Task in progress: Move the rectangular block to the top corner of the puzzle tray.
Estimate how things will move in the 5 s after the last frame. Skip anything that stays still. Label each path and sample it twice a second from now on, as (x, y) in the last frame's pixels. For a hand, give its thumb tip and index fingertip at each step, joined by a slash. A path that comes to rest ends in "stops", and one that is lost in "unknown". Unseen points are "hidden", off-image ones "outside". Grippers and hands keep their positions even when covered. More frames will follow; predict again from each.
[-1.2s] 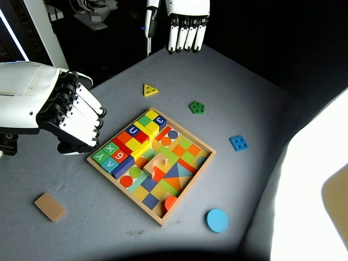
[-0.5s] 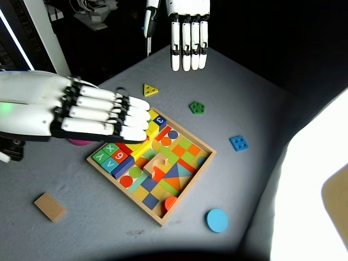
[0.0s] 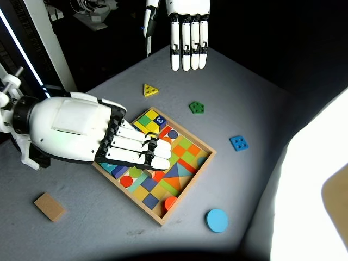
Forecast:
wooden rectangular block with arch cutout: (156, 165) (156, 165) (156, 165) hidden hidden hidden hidden hidden (164, 202) stops
left robot hand: (125, 111)/(170, 145) (130, 118)/(172, 150) (138, 123)/(177, 155) (140, 126)/(178, 157) (141, 128)/(179, 159) (144, 136)/(181, 170) (145, 146)/(182, 183) (147, 155)/(183, 195) (149, 163)/(185, 205) (152, 163)/(188, 208) (157, 165)/(193, 213)

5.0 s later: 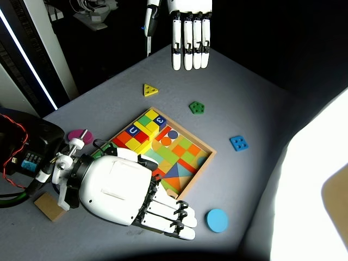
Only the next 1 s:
left robot hand: (157, 165)/(193, 213) (157, 146)/(196, 204) (138, 108)/(152, 143)
right robot hand: (147, 36)/(176, 69) (147, 35)/(176, 70) (149, 38)/(170, 62)

